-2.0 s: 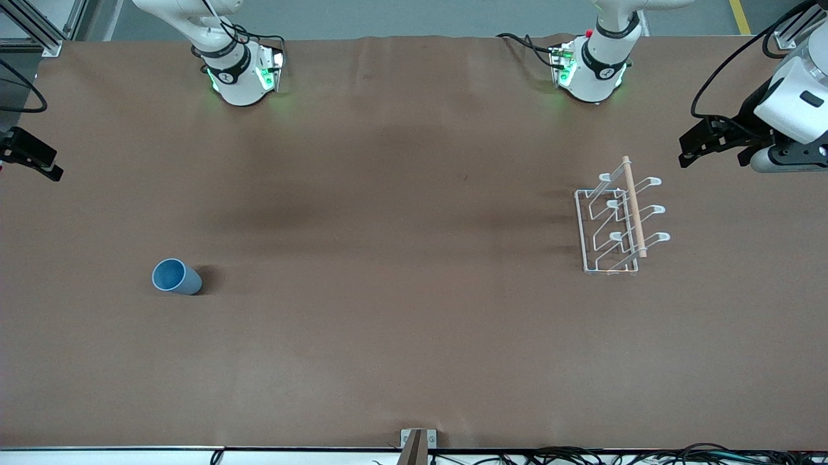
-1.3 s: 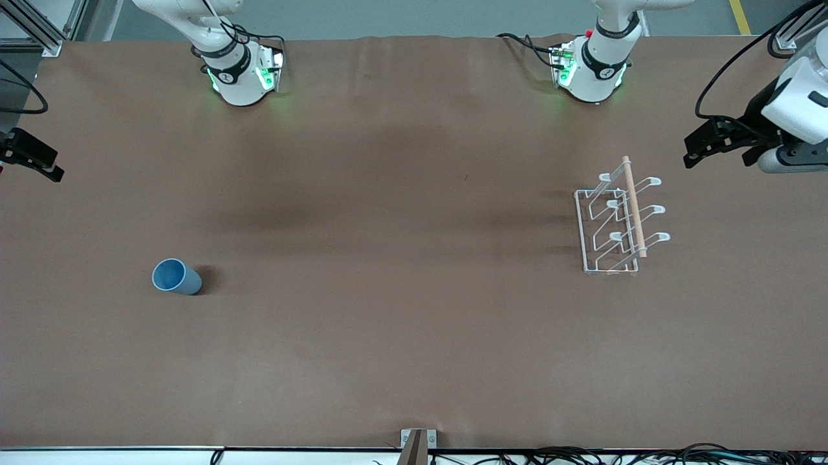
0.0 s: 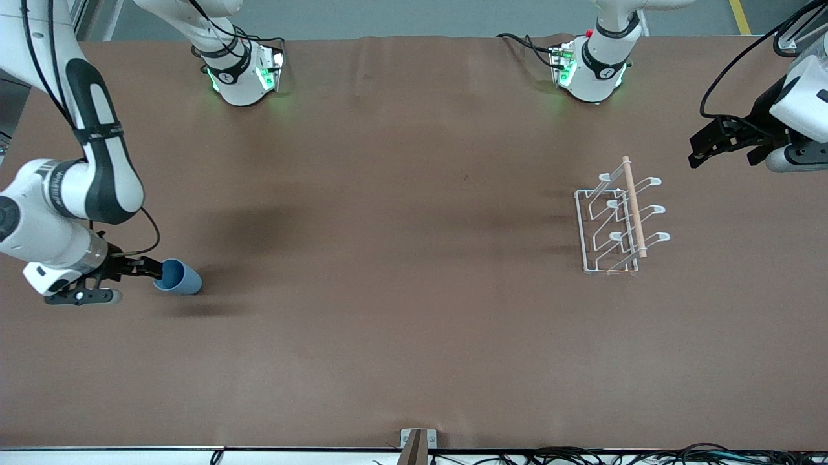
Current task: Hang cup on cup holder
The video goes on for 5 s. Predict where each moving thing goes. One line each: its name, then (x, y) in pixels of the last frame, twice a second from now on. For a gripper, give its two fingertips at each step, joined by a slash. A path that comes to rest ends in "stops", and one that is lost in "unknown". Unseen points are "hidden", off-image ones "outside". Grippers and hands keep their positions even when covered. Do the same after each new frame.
blue cup: (177, 276) (178, 277) (179, 277) (167, 277) (181, 266) (278, 236) (337, 203) (396, 171) (417, 172) (423, 172) (429, 174)
robot's left gripper: (693, 164)/(747, 161) (692, 164)/(746, 161) (691, 164)/(745, 161) (691, 164)/(745, 161) (690, 164)/(745, 161) (684, 161)/(739, 164) (615, 136)/(661, 165) (504, 109)/(536, 149) (450, 129)/(478, 168) (418, 140)/(441, 179) (410, 154)/(431, 193)
robot's right gripper: (117, 276)/(156, 275) (138, 278)/(173, 277) (155, 279)/(166, 279) (150, 282)/(152, 281) (155, 276)/(157, 275) (273, 230)/(274, 229) (340, 190)/(341, 190) (387, 171)/(388, 170) (412, 169)/(413, 169) (414, 171)/(415, 171) (421, 171)/(421, 171)

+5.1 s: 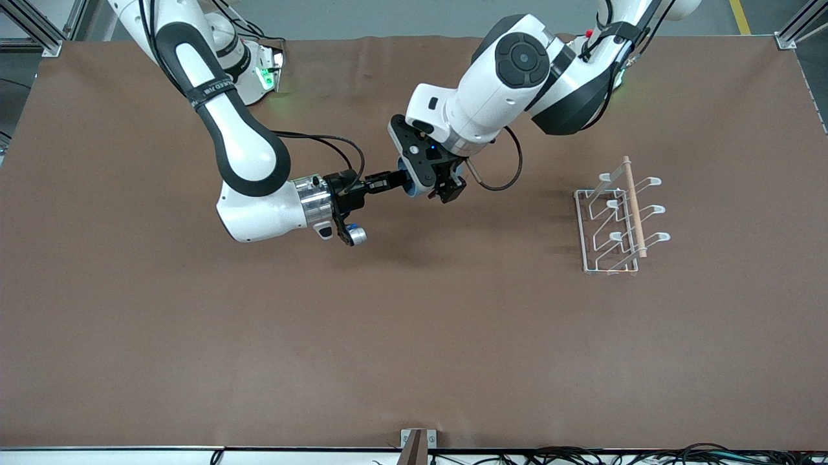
blue cup: (431, 174) (440, 175) (451, 177) (520, 179) (574, 176) (636, 198) (642, 231) (629, 237) (619, 239) (610, 241) (605, 240)
robot's left gripper: (410, 155)/(430, 194) (413, 160)/(428, 192) (426, 158)/(442, 190) (503, 170)/(519, 201) (566, 166)/(577, 198) (629, 189)/(633, 224) (642, 221)/(643, 254) (635, 223)/(636, 254) (632, 217)/(632, 248) (632, 218)/(636, 256) (627, 215)/(648, 247)
robot's right gripper: (421, 171)/(421, 171) (420, 171)/(421, 171) (402, 176)/(408, 176) (278, 207)/(303, 211) (135, 242)/(173, 249) (36, 212)/(84, 215) (14, 189)/(65, 192) (11, 185)/(63, 190) (15, 180)/(66, 185) outside/(50, 181) outside/(53, 171)

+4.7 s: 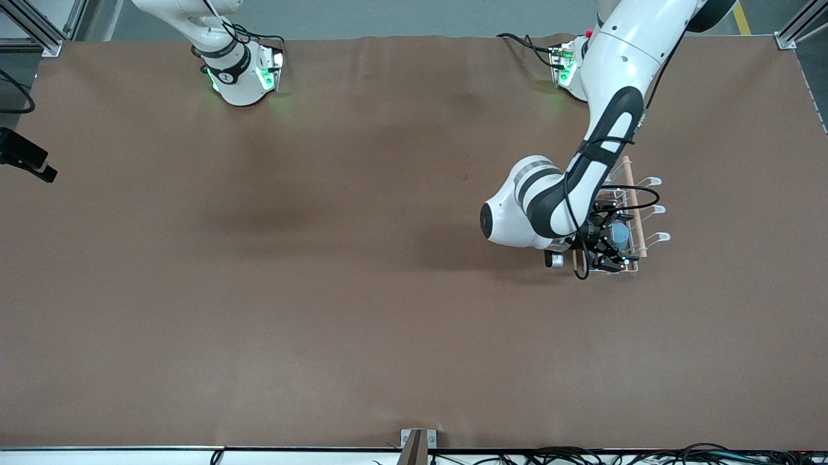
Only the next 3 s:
robot's left gripper: (632, 219)/(637, 257) (621, 215)/(653, 239) (632, 209)/(683, 219) (691, 165)/(747, 170) (718, 141)/(776, 143) (721, 164)/(778, 162) (715, 159)/(772, 157)

